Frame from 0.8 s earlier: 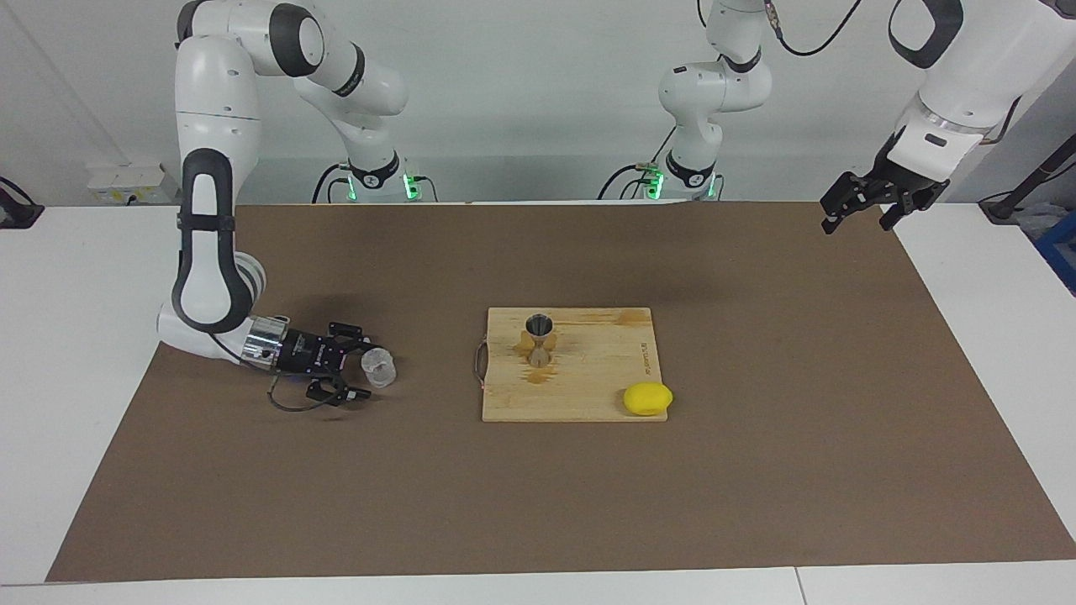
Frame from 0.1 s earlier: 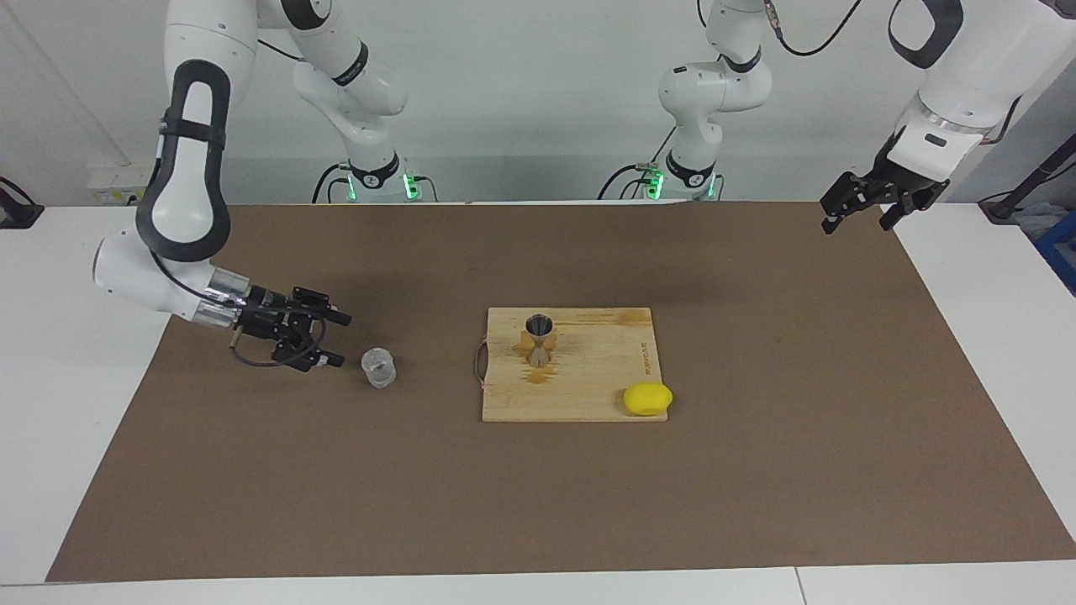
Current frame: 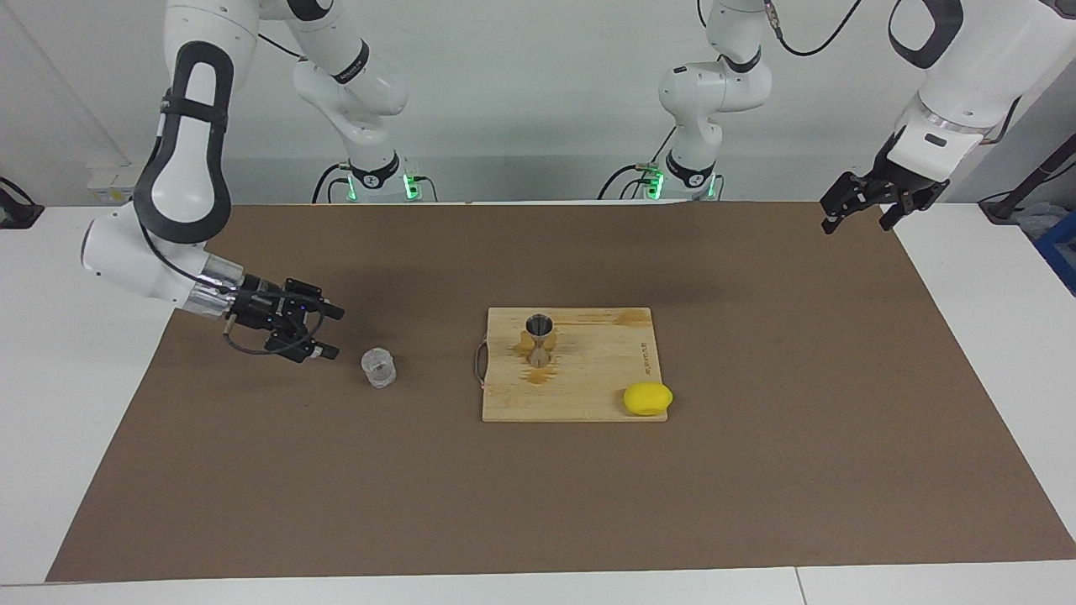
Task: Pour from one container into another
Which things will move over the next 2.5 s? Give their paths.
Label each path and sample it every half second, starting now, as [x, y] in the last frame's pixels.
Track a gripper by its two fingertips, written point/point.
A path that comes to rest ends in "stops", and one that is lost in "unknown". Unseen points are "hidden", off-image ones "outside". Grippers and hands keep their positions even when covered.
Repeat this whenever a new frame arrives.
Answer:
robot's right gripper: [344, 319]/[339, 355] [305, 308]/[325, 336] [255, 273]/[301, 290] [221, 212]/[279, 221] [223, 204]/[283, 212] [221, 207]/[283, 212]

